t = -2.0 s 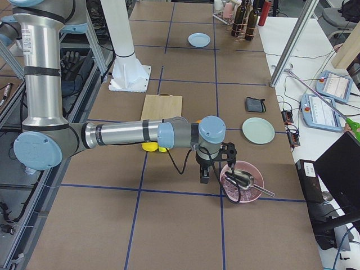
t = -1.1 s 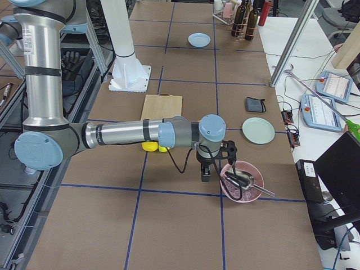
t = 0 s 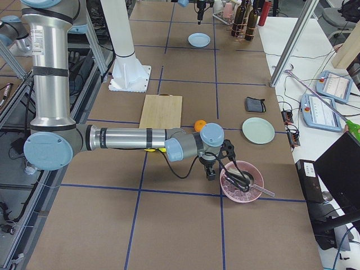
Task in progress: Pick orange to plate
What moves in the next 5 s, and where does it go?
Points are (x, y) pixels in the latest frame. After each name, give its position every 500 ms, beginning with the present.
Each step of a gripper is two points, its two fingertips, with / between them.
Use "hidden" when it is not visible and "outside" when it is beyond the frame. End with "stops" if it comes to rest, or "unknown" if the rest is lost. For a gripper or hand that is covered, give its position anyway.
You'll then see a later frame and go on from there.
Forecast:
light blue plate: (199, 40) (198, 40) (197, 40) (196, 42) (198, 54) (199, 66) (201, 76) (199, 78) (198, 80) stops
robot's left gripper: (200, 22)/(198, 26) (198, 31)/(196, 35) (197, 34)/(196, 37) (197, 36)/(197, 36) (200, 39)/(200, 39) (198, 59)/(198, 59) (196, 71)/(196, 71) (193, 74)/(194, 74) (192, 71)/(193, 72) (192, 66)/(194, 68) (193, 65)/(195, 66)
robot's right gripper: (203, 159)/(208, 176) (203, 159)/(208, 176) (203, 158)/(209, 175) (204, 158)/(209, 175) (206, 154)/(211, 171) (208, 151)/(213, 168) (209, 150)/(214, 167) (211, 147)/(216, 164) (214, 139)/(218, 155) (213, 124)/(216, 139) (205, 114)/(206, 127)

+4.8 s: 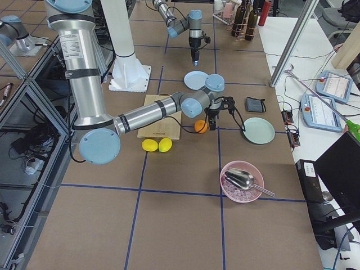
orange fruit: (201, 127) (201, 127) (201, 127) (201, 127) (201, 128) (199, 111) (198, 89) (198, 78) stops
robot's left gripper: (193, 65)/(195, 67) (193, 64)/(195, 66) (194, 64)/(195, 66) (194, 64)/(195, 66) (194, 64)/(195, 65) (193, 63)/(195, 65) (192, 57)/(194, 58) (192, 52)/(194, 52) (193, 51)/(194, 52) (195, 49)/(197, 49) (200, 34)/(201, 34)
robot's right gripper: (209, 116)/(211, 129) (203, 115)/(203, 127) (201, 118)/(201, 130) (200, 122)/(200, 133) (199, 124)/(199, 134) (199, 117)/(200, 127) (197, 87)/(196, 96) (198, 72)/(197, 80) (197, 74)/(196, 82) (197, 73)/(195, 83) (199, 69)/(197, 79)

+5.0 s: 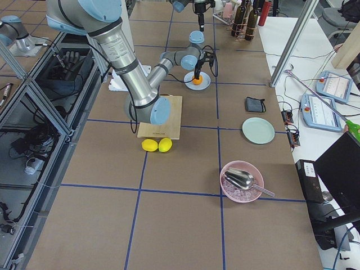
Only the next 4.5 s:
robot's left gripper: (201, 32)/(201, 33) (208, 15)/(205, 18) outside outside outside stops
robot's right gripper: (200, 69)/(198, 80) (212, 93)/(211, 106) (219, 139)/(224, 156) (213, 165)/(221, 185) (209, 169)/(216, 188) (210, 167)/(216, 186) (210, 166)/(216, 185) stops

